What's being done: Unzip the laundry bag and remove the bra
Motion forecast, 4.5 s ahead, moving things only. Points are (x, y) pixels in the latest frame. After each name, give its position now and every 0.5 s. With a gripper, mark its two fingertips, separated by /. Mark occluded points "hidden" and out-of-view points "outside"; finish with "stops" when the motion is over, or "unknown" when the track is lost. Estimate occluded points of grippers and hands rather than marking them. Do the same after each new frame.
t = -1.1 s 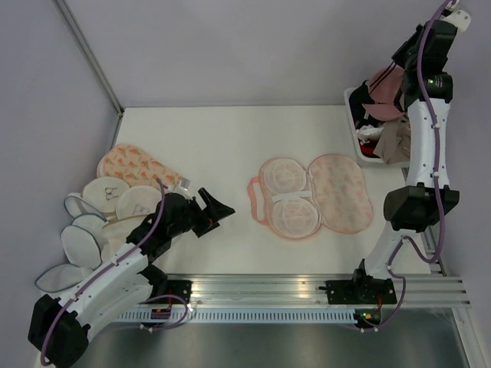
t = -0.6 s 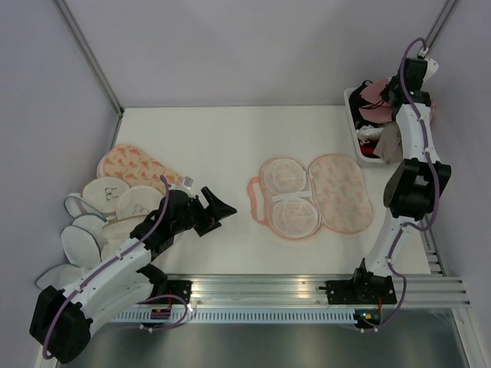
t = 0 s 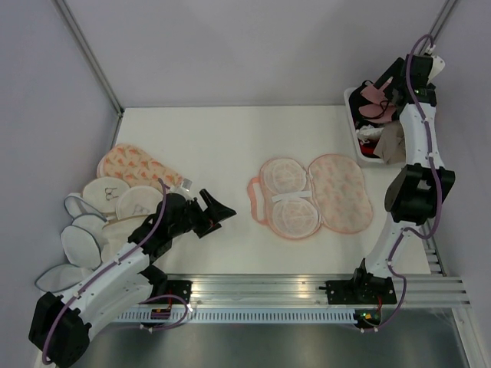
peach patterned mesh laundry bag: (312, 196) (312, 196) (312, 196) (305, 195) (284, 197) (278, 204) (262, 224) (259, 228) stops
robot's left gripper: (221, 224)/(234, 212) (221, 224)/(235, 212) (222, 230)/(234, 219) (223, 232)/(235, 221) (223, 232)/(235, 221) (220, 231)/(232, 220) (215, 232)/(227, 220) (214, 232)/(227, 220) (221, 231)/(235, 221) (224, 223)/(238, 219)
robot's right gripper: (383, 85)/(403, 101) (365, 138)/(389, 153) (357, 200)/(379, 213) (358, 206)/(361, 209) (334, 202)/(334, 202) (298, 177)/(298, 177) (252, 253)/(260, 238) (251, 233)/(269, 211) (276, 221)/(300, 209) (285, 222)/(309, 213)

